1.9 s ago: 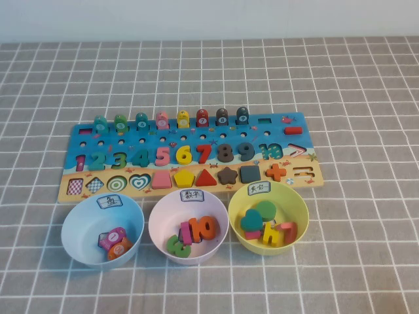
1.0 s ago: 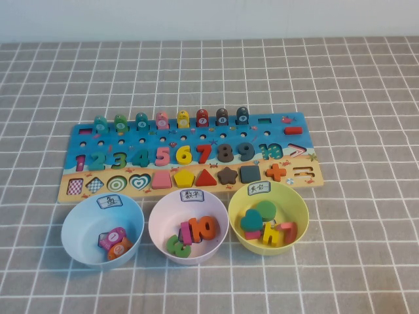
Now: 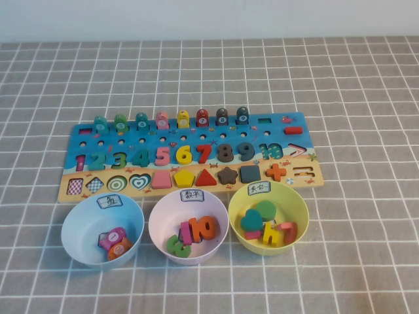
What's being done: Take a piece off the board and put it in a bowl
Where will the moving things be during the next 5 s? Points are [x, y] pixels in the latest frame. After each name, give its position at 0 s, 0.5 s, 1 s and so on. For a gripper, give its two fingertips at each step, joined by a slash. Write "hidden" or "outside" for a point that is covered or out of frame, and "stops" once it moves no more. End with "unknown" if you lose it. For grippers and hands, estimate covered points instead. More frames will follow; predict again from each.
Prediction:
robot's right gripper: outside outside [390, 192]/[390, 192] [275, 145]/[275, 145] [263, 119]/[264, 119] [237, 111]/[257, 111] [234, 110]/[254, 110] [232, 105]/[252, 105] [233, 108]/[252, 107] [234, 110]/[253, 109] [234, 114]/[253, 113]

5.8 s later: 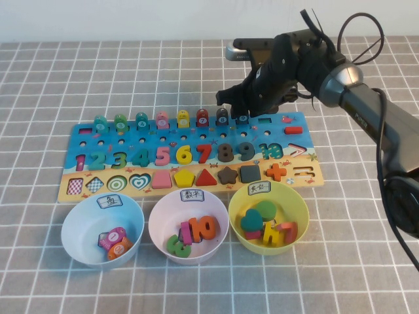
dark gray number 9 fish piece: [242, 116] [242, 116] [242, 116] [243, 109] [245, 100] [246, 92] [223, 141] [194, 205] [143, 227] [108, 229] [118, 235]
robot's right gripper: [234, 113]/[250, 113] [235, 114]/[249, 114] [236, 114]/[248, 114] [237, 114]/[248, 114] [241, 98]/[253, 97] [247, 89]/[260, 87] [213, 124]/[226, 121] [197, 202]/[210, 194] [108, 227]/[121, 217] [99, 230]/[111, 221] [109, 235]/[121, 226]

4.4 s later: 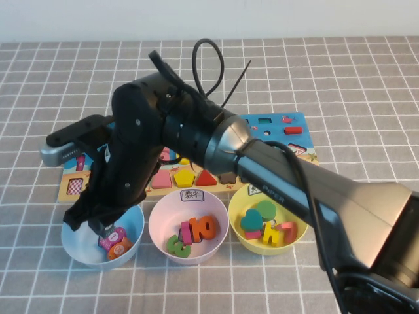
dark gray number 9 fish piece: [106, 228] [118, 234] stops
robot's right gripper: [96, 227]/[109, 218] [109, 234]/[121, 226] [104, 239]/[127, 222] [88, 197]/[106, 184] [159, 171]/[160, 171] [256, 184]/[256, 184] [234, 214]/[234, 214] [219, 239]/[219, 239] [323, 236]/[323, 236] outside outside

